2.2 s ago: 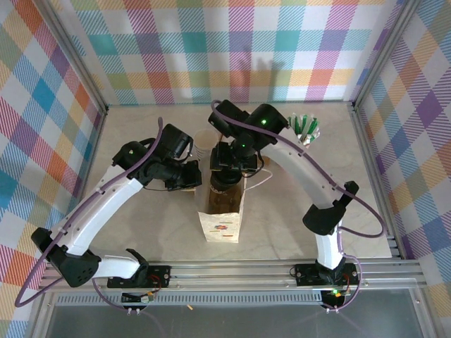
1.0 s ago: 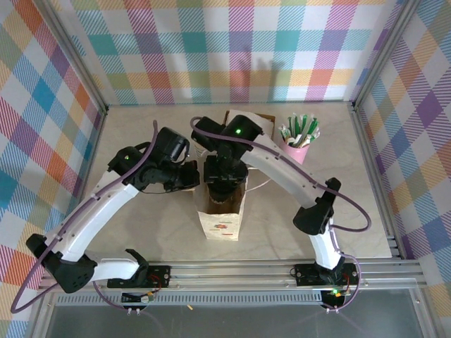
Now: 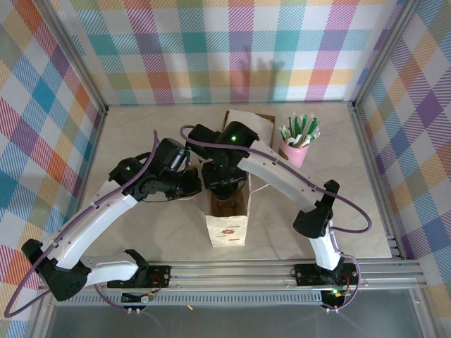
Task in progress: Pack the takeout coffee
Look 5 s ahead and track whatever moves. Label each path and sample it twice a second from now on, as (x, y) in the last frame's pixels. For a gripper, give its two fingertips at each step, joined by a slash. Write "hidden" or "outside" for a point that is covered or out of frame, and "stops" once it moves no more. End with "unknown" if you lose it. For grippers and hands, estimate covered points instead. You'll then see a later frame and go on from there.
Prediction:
coffee cup with black lid: (224, 187) (225, 189) (227, 197) (231, 199) (232, 196) (232, 194) (231, 192) (234, 188) stops
white paper bag: (224, 200) (222, 201) (220, 201) (222, 199) (226, 197) (227, 196) (227, 196) (231, 195) (235, 193) stops
robot's left gripper: (199, 188)/(199, 188) (196, 189)/(196, 189) (195, 185)/(195, 185) (196, 186)/(196, 186) (200, 186)/(200, 186) (201, 186)/(201, 186) (201, 185)/(201, 185) (212, 185)/(212, 185) stops
robot's right gripper: (214, 183)/(233, 178) (215, 183)/(234, 177) (216, 195)/(235, 190) (223, 200)/(241, 194) (223, 189)/(241, 184) (223, 189)/(241, 184) (222, 187)/(240, 182) (227, 179)/(245, 175) stops

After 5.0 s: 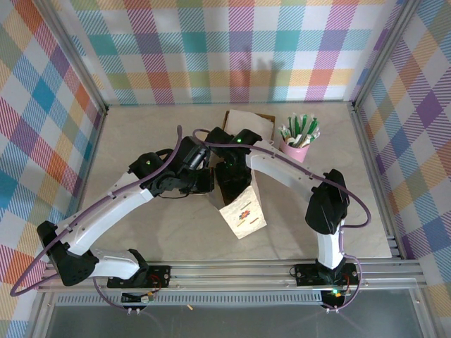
coffee cup with black lid: (235, 187) (234, 186) (234, 184) (233, 183) (233, 184) (232, 185) (231, 184) (229, 181) (229, 179) stops

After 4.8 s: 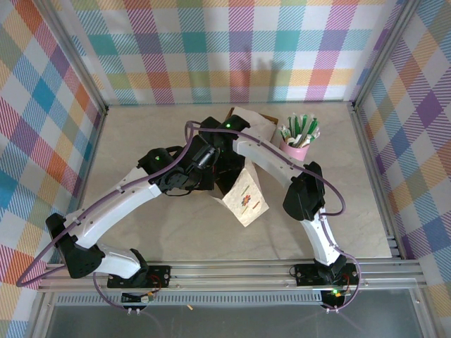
coffee cup with black lid: (228, 177) (228, 178) (229, 179) (229, 180) (225, 187) (225, 187) (224, 186) (223, 186) stops
white paper bag: (237, 182) (236, 184) (235, 186) (235, 187) (229, 192) (228, 192) (228, 191) (223, 191) (221, 191) stops
robot's left gripper: (207, 180)/(207, 180) (205, 182)/(205, 182) (203, 182)/(203, 182) (203, 182)/(203, 182) (202, 183)/(202, 183) (202, 182)/(202, 182) (194, 180)/(205, 181) (193, 175)/(207, 175) (197, 174)/(210, 174) (196, 173)/(209, 172) (202, 164)/(214, 162)
robot's right gripper: (221, 176)/(245, 168) (218, 179)/(242, 171) (216, 178)/(240, 170) (215, 178)/(238, 172) (212, 180)/(233, 176) (213, 175)/(231, 172) (217, 171)/(235, 168) (216, 163)/(234, 160) (220, 158)/(238, 155) (228, 150)/(246, 146) (244, 142)/(260, 137)

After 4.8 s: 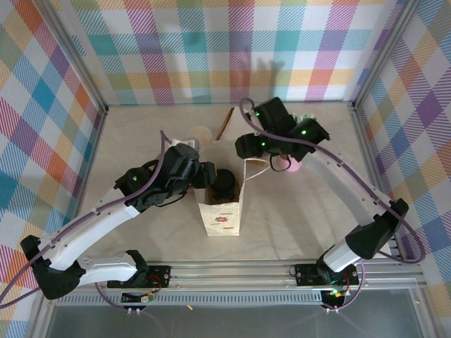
white wrapped straw: hidden hidden hidden hidden (298, 137) (297, 140) (295, 142) (297, 137) (299, 125) (300, 122) (301, 120)
robot's left gripper: (199, 170)/(211, 169) (201, 162)/(213, 159) (198, 126)/(210, 124) (163, 109)/(175, 104) (172, 115)/(184, 111) (168, 123)/(180, 119) (168, 126)/(179, 122) (167, 126)/(178, 122) (168, 124)/(179, 120) (169, 119)/(181, 115) (166, 112)/(178, 110)
robot's right gripper: (240, 148)/(255, 144) (249, 141)/(264, 137) (276, 124)/(303, 124) (285, 142)/(298, 135) (291, 138)/(298, 133) (297, 136)/(303, 132) (297, 136)/(297, 136) (304, 122)/(304, 121) (313, 101)/(313, 101) (328, 95)/(329, 95) (327, 103)/(327, 103)

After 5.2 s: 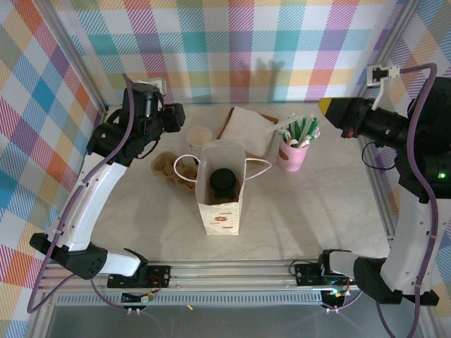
white wrapped straw: (292, 120) (285, 121) (242, 129) (228, 161) (220, 186) (219, 195) hidden hidden hidden hidden hidden
robot's left gripper: (166, 112)/(178, 110) (159, 116)/(171, 115) (158, 113)/(171, 114) (151, 117)/(164, 117) (153, 118)/(166, 118) (154, 118)/(168, 119) (153, 114)/(168, 116) (154, 114)/(169, 116) (154, 111)/(170, 112) (156, 111)/(172, 112) (158, 116)/(174, 118)
robot's right gripper: (321, 102)/(322, 102) (317, 102)/(317, 102) (267, 102)/(267, 102) (235, 138)/(236, 138) (219, 164)/(220, 164) (215, 182)/(215, 182) (214, 184)/(218, 181) (216, 151)/(223, 144) (229, 94)/(258, 85) (236, 90)/(259, 88) (231, 114)/(252, 113)

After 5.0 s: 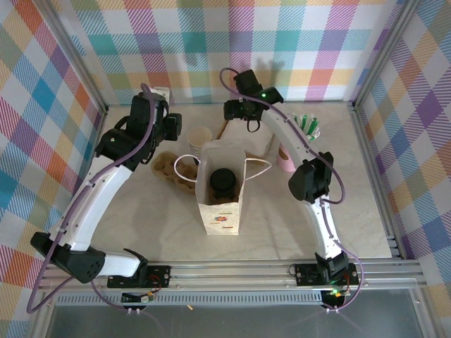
white napkin: (248, 132) (248, 132) (248, 132) (248, 131) (248, 131) (245, 132) (230, 143) (214, 153) (205, 160) stops
robot's left gripper: (158, 116)/(174, 118) (160, 119)/(175, 120) (161, 123)/(176, 124) (159, 124)/(174, 125) (160, 124)/(176, 126) (161, 120)/(177, 121) (158, 108)/(182, 111) (172, 107)/(190, 114) (178, 120)/(186, 130) (187, 135)/(189, 142) (187, 143)/(187, 143)
robot's right gripper: (231, 113)/(252, 113) (234, 127)/(254, 129) (239, 135)/(252, 136) (242, 133)/(248, 133) (243, 130)/(247, 130) (244, 112)/(245, 112) (227, 78)/(228, 77) (209, 145)/(209, 144) (214, 168)/(214, 167) (215, 171)/(215, 170) (216, 171)/(216, 169)

